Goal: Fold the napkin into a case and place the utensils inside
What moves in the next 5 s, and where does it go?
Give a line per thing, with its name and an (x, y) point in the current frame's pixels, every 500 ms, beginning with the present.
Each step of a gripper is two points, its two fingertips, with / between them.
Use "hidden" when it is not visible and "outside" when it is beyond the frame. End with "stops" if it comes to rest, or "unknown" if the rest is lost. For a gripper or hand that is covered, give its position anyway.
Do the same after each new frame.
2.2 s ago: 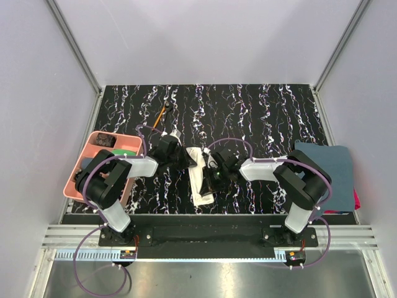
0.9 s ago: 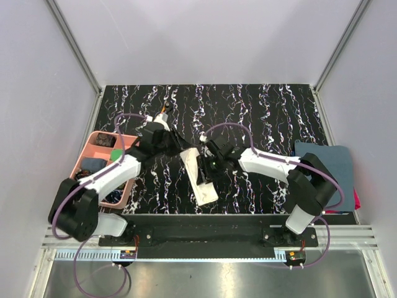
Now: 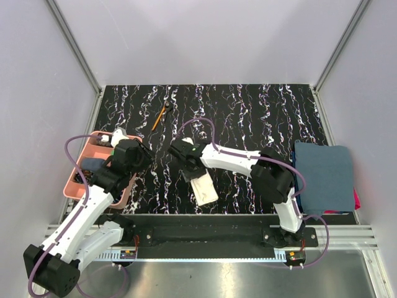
white cloth napkin: (199, 176) (197, 178) (192, 179) (192, 178) (202, 176) (191, 176) (179, 177) (184, 180) (188, 179) (194, 180) (197, 181)
robot's left gripper: (147, 158)/(154, 153) (147, 159)/(154, 154) (148, 159)/(154, 155) (160, 159)/(165, 156) (176, 156)/(180, 155) (175, 151)/(178, 149) (160, 162)/(163, 161) (164, 170)/(165, 170) (177, 164)/(178, 163) (195, 163)/(196, 163) (201, 157)/(202, 156)
robot's right gripper: (190, 180)/(197, 177) (190, 184)/(196, 181) (187, 180)/(187, 180) (189, 180)/(189, 180) (206, 178)/(206, 178) (199, 167)/(199, 167) (175, 174)/(175, 174) (185, 180)/(185, 180) (188, 180)/(189, 181) (201, 179)/(204, 182) (203, 189)/(208, 189)

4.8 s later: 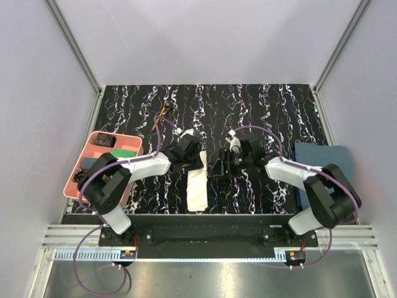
white cloth napkin: (197, 181) (198, 181) (198, 180) (200, 177) (205, 163) stops
black spoon: (166, 115) (166, 115) (166, 115) (166, 115) (166, 115) (166, 115) (166, 116) hidden (186, 165) (188, 165) (191, 165)
robot's left gripper: (202, 165)/(202, 165) (201, 158)/(202, 158) (201, 157)/(203, 157) (183, 143)/(192, 140) (165, 119)/(175, 116) (162, 115)/(170, 115) (165, 117)/(165, 117) (169, 120)/(169, 120) (198, 151)/(198, 151) (201, 161)/(201, 161) (202, 163)/(202, 163)
robot's right gripper: (208, 175)/(215, 176) (200, 195)/(202, 195) (201, 199)/(203, 199) (201, 202)/(203, 202) (206, 160)/(222, 157) (220, 145)/(237, 142) (220, 146)/(237, 143) (217, 143)/(233, 143) (213, 137)/(222, 138) (215, 147)/(220, 149) (216, 154)/(219, 155)

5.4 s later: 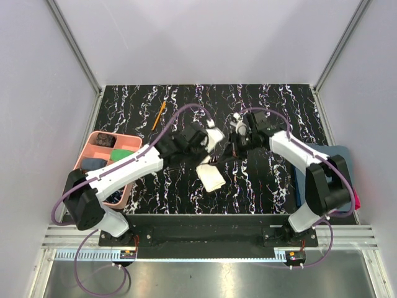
white cloth napkin: (205, 163) (207, 162) (210, 160) (213, 158) stops
black spoon: (194, 166) (219, 168) (241, 159) (257, 151) (247, 150) (239, 151) (238, 154) (238, 154) (233, 152) stops
robot's left gripper: (197, 158)/(200, 162) (179, 147)/(179, 147) (199, 179)/(199, 179) (227, 168)/(227, 168) (204, 143)/(205, 143) (196, 145)/(196, 145) (195, 145)/(195, 145) stops
robot's right gripper: (219, 162)/(219, 162) (244, 165)/(244, 165) (275, 156)/(275, 156) (277, 159)/(277, 159) (264, 147)/(264, 147) (260, 153)/(260, 153) (258, 156)/(258, 156) (258, 156)/(258, 156) (251, 155)/(251, 155) stops

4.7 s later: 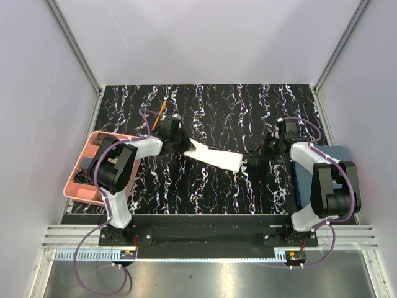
orange plastic knife: (159, 116) (159, 116) (159, 116) (159, 116) (159, 116) (159, 116) (159, 116) (159, 116) (157, 116) (175, 131) (205, 154)
robot's left gripper: (195, 148)/(195, 148) (195, 147)/(195, 147) (195, 148)/(195, 148) (190, 142)/(192, 142) (186, 146)/(187, 145) (184, 146)/(186, 145) (162, 119)/(175, 114) (150, 123)/(163, 121) (156, 124)/(156, 124) (167, 135)/(167, 135) (195, 172)/(195, 172)
robot's right gripper: (252, 156)/(252, 156) (251, 158)/(251, 158) (244, 158)/(244, 158) (241, 155)/(241, 155) (237, 157)/(237, 157) (233, 157)/(233, 157) (232, 148)/(245, 156) (238, 149)/(254, 153) (237, 150)/(253, 154) (228, 144)/(241, 148) (224, 141)/(230, 145)

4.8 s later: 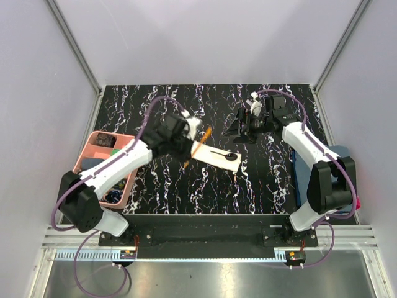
orange plastic knife: (198, 147) (213, 163) (214, 164) (219, 162) (232, 158) (239, 152) (235, 155) (232, 158) (227, 161) (223, 161) (223, 161)
robot's left gripper: (190, 158)/(190, 158) (196, 176)/(196, 176) (196, 177)/(196, 177) (190, 168)/(194, 172) (191, 143)/(191, 143) (190, 146)/(190, 146) (189, 147)/(190, 147) (189, 151)/(189, 151) (189, 152)/(189, 152) (189, 152)/(189, 152) (184, 145)/(189, 144)
robot's right gripper: (223, 136)/(233, 141) (226, 153)/(229, 155) (224, 159)/(226, 160) (226, 164)/(226, 164) (247, 157)/(247, 157) (253, 154)/(253, 154) (249, 156)/(249, 156) (243, 160)/(243, 160) (232, 162)/(232, 162) (228, 160)/(228, 162) (232, 153)/(242, 163)

